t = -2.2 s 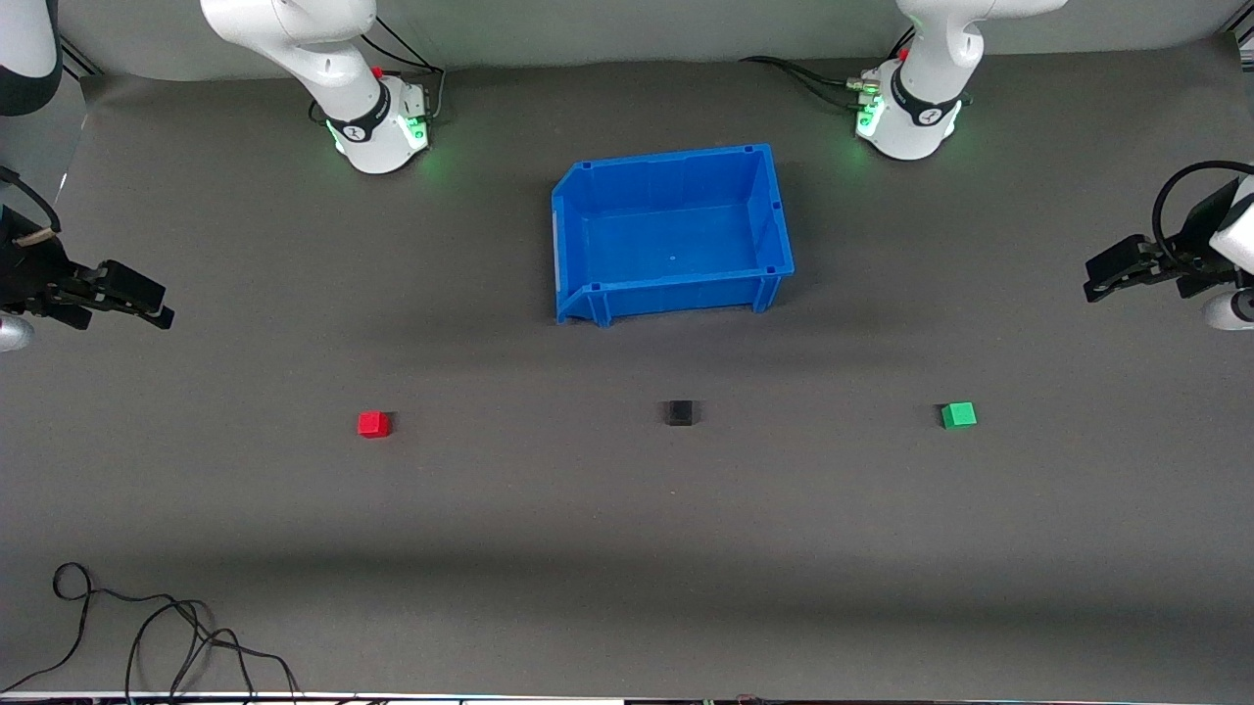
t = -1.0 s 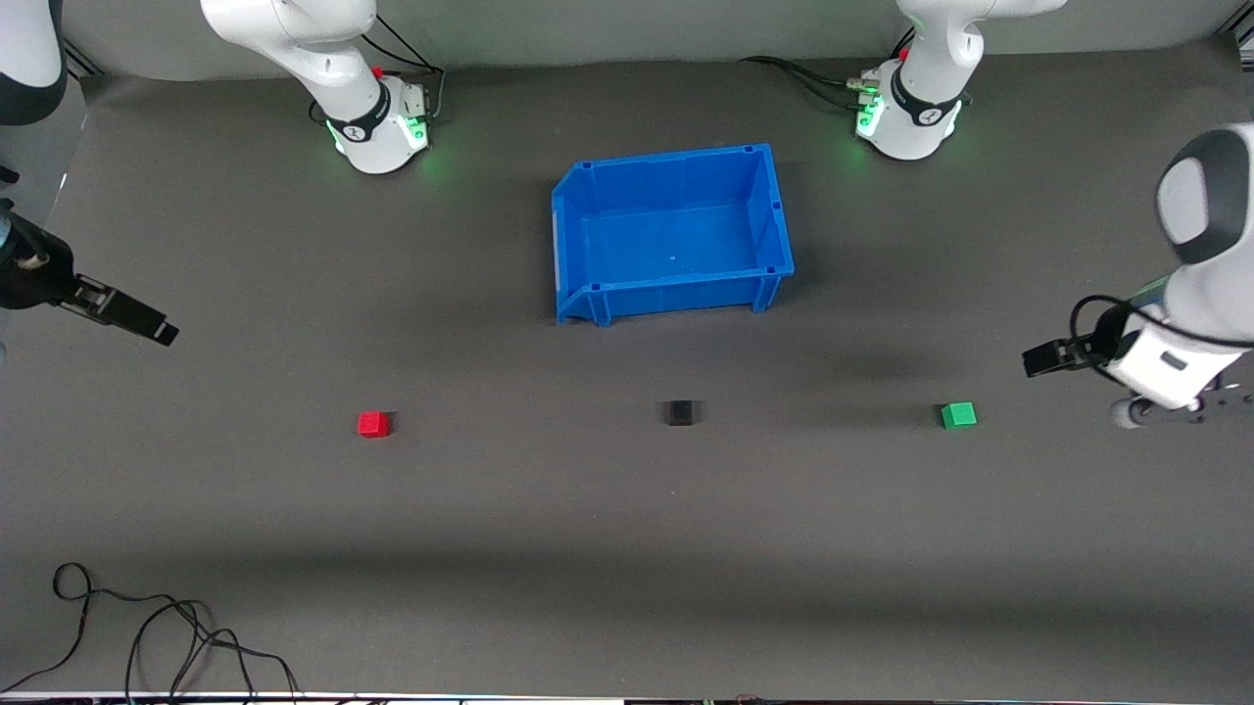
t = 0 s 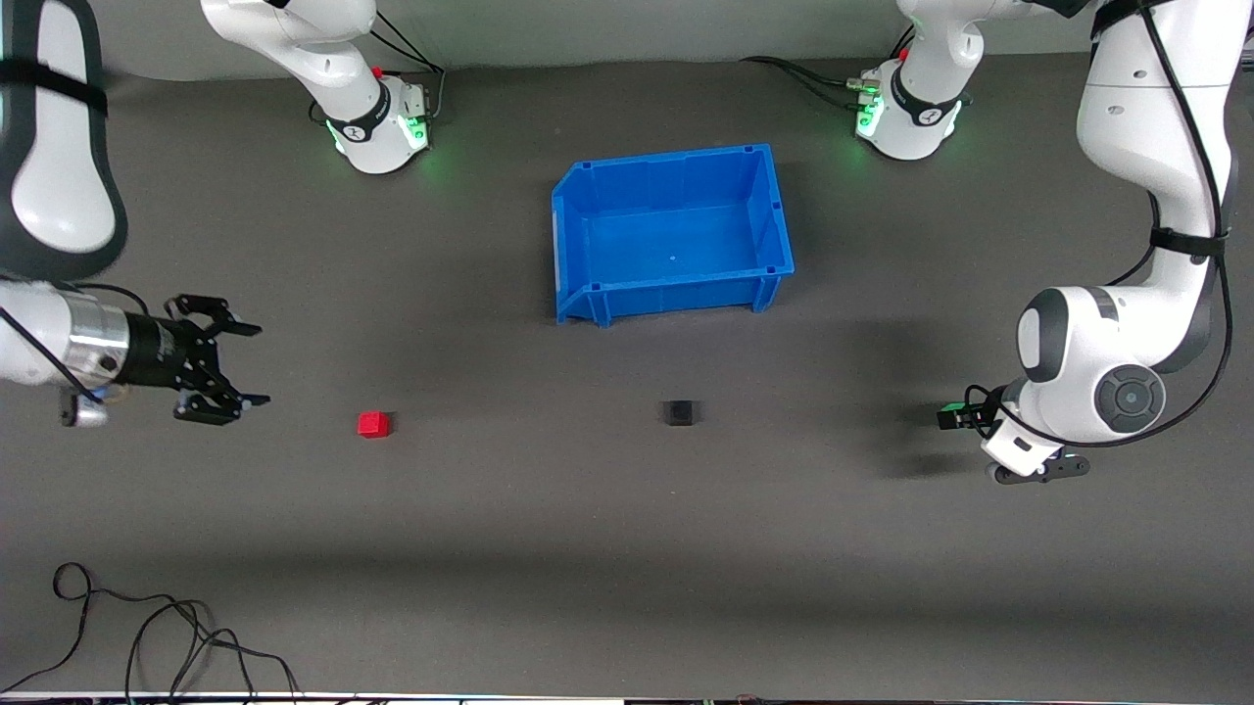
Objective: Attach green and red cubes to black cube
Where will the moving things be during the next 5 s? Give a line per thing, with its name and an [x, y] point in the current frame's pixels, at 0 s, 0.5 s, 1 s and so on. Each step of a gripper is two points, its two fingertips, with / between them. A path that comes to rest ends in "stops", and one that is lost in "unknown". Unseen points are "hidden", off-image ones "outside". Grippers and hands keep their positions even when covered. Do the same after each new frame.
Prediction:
red cube: [372, 423] [372, 423] [372, 423] [372, 423] [372, 423] [379, 432] [445, 432] [524, 427] [588, 425] [640, 422] [649, 420]
green cube: [958, 415] [958, 415] [958, 415] [964, 415] [958, 413] [895, 424] [801, 426] [748, 421] [726, 416] [709, 413] [705, 413]
robot's left gripper: [948, 420]/[997, 413] [939, 429]/[981, 423] [939, 429]/[966, 427] [950, 430]/[972, 427] [963, 430]/[982, 416] [907, 438]/[914, 416] [789, 444]/[791, 421] [744, 435]/[743, 413] [720, 429]/[718, 408] [716, 430]/[714, 408] [711, 428]/[708, 407]
robot's right gripper: [257, 334]/[264, 398] [312, 372]/[311, 429] [342, 381]/[338, 432] [368, 399]/[362, 447] [375, 409]/[372, 441] [375, 423]/[372, 444] [441, 429]/[439, 453] [550, 419]/[550, 442] [617, 422]/[616, 444] [644, 414]/[643, 435] [658, 408]/[658, 429]

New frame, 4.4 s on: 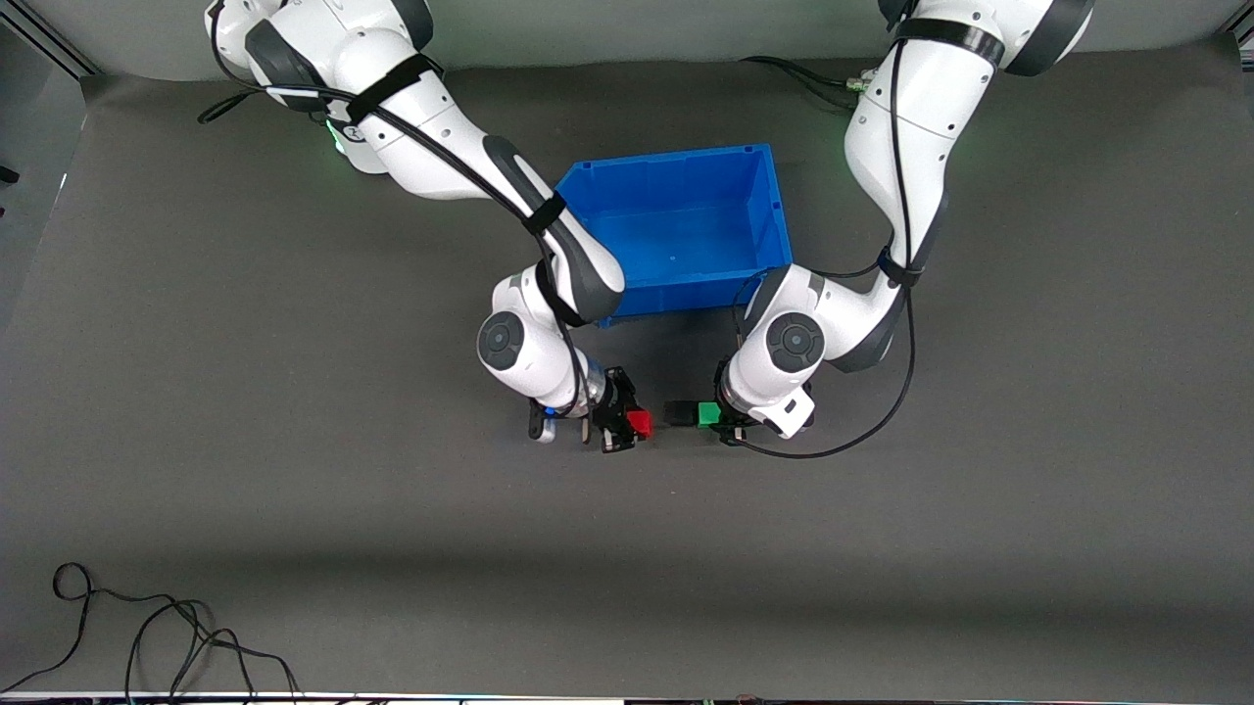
robot's left gripper: [717, 429]/[715, 407] [710, 428]/[707, 407] [709, 431]/[706, 402] [750, 450]/[745, 396] [832, 433]/[841, 373] [941, 396]/[974, 342] [1051, 324]/[1110, 286] [1057, 305]/[1134, 287] [1062, 282]/[1145, 276] [1075, 286]/[1157, 279] [1086, 288]/[1170, 280]
robot's right gripper: [640, 417]/[639, 438] [657, 408]/[657, 429] [659, 405]/[659, 438] [619, 408]/[620, 462] [508, 376]/[521, 436] [377, 342]/[405, 400] [246, 317]/[291, 364] [150, 293]/[214, 318] [90, 300]/[166, 305] stops

